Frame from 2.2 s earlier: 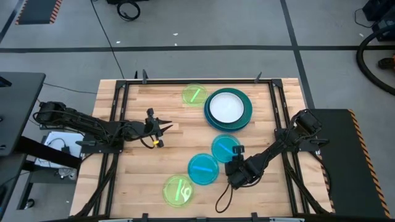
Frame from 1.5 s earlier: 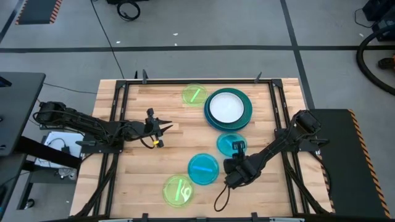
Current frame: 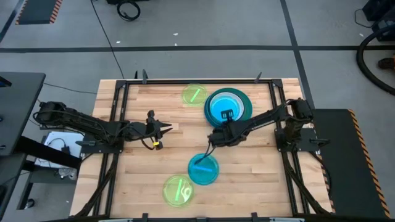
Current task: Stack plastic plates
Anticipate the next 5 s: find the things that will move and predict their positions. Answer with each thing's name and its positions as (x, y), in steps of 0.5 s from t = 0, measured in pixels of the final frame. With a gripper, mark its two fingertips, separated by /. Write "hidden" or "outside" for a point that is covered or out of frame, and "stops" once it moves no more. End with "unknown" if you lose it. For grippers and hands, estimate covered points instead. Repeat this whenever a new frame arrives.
translucent green plate: (194, 95) (194, 95) (194, 95) (194, 95) (194, 95) (194, 95) (194, 95) (193, 97) (191, 100) (200, 102) (212, 102)
robot's right gripper: (227, 123)/(227, 123) (227, 121)/(227, 120) (225, 122)/(225, 117) (212, 121)/(212, 114) (200, 116)/(200, 110) (195, 110)/(195, 104) (197, 109)/(197, 106) (198, 107)/(198, 106) (195, 110)/(195, 110) (197, 108)/(196, 108) (210, 109)/(210, 109)

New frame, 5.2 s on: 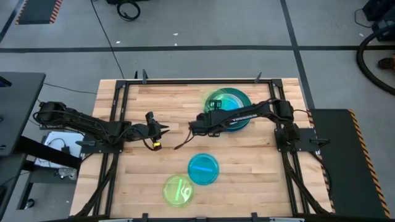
translucent green plate: (217, 102) (223, 105) (225, 107) stops
translucent blue plate: (203, 169) (203, 169) (203, 169) (203, 169) (203, 169) (203, 169) (203, 167) (206, 164) (210, 164) (209, 166) (209, 167)
robot's right gripper: (214, 113)/(214, 113) (220, 116)/(221, 116) (222, 121)/(222, 119) (213, 127)/(213, 122) (206, 157)/(207, 151) (213, 157)/(215, 152) (213, 159)/(214, 155) (213, 159)/(213, 157) (212, 157)/(212, 157) (213, 151)/(213, 151) (214, 154)/(215, 151)

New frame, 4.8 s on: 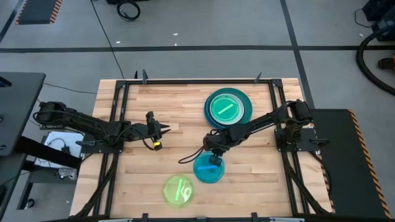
translucent blue plate: (209, 167) (209, 167) (209, 170) (210, 166) (210, 160) (213, 154) (215, 143) (220, 130) (223, 123) (224, 117) (225, 109)
robot's right gripper: (214, 151)/(214, 151) (215, 157)/(216, 153) (215, 156)/(215, 155) (216, 153)/(216, 153) (216, 145)/(216, 145) (218, 138)/(218, 138) (220, 132)/(220, 132) (226, 116)/(226, 116) (227, 112)/(227, 112) (229, 105)/(229, 105) (231, 97)/(231, 97)

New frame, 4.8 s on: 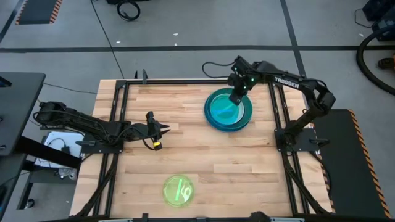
robot's left gripper: (170, 127)/(170, 130) (170, 127)/(170, 130) (170, 127)/(170, 130) (170, 127)/(170, 130) (170, 127)/(170, 130) (170, 127)/(170, 130) (164, 160)/(164, 163) (162, 175)/(163, 178) (165, 181)/(166, 183) (166, 182)/(167, 184) (168, 181)/(168, 181)
robot's right gripper: (230, 99)/(230, 99) (232, 95)/(232, 95) (233, 99)/(233, 99) (231, 101)/(232, 100) (228, 107)/(230, 105) (212, 124)/(213, 121) (209, 138)/(210, 135) (208, 142)/(208, 139) stops

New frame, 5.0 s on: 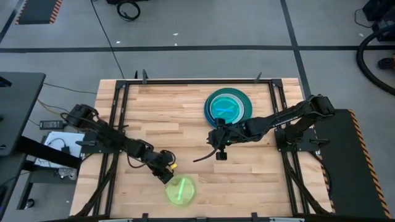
translucent green plate: (181, 189) (188, 177) (193, 162) (198, 139) (202, 123) (218, 113) (225, 110) stops
robot's left gripper: (168, 181)/(168, 181) (176, 169)/(176, 169) (181, 152)/(181, 152) (185, 130)/(185, 130) (189, 115)/(189, 115) (205, 108)/(205, 108) (217, 103)/(217, 104) (213, 101)/(215, 103) (210, 104)/(213, 110) (206, 111)/(207, 116) (194, 112)/(196, 118)
robot's right gripper: (207, 143)/(207, 140) (211, 142)/(211, 138) (214, 140)/(214, 137) (221, 137)/(222, 134) (221, 135)/(221, 131) (222, 131)/(223, 128) (226, 131)/(228, 127) (227, 135)/(229, 131) (230, 135)/(231, 131) (232, 133)/(233, 131) (231, 124)/(231, 123)

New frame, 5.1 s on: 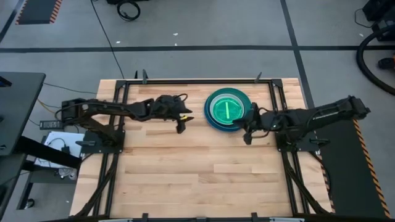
robot's left gripper: (193, 113)/(194, 118) (179, 117)/(181, 122) (168, 117)/(169, 123) (160, 117)/(161, 123) (155, 116)/(157, 121) (153, 115)/(154, 121) (151, 111)/(152, 117) stops
robot's right gripper: (232, 122)/(232, 121) (242, 113)/(242, 112) (249, 111)/(249, 110) (250, 109)/(250, 108) (248, 112)/(248, 112) stops

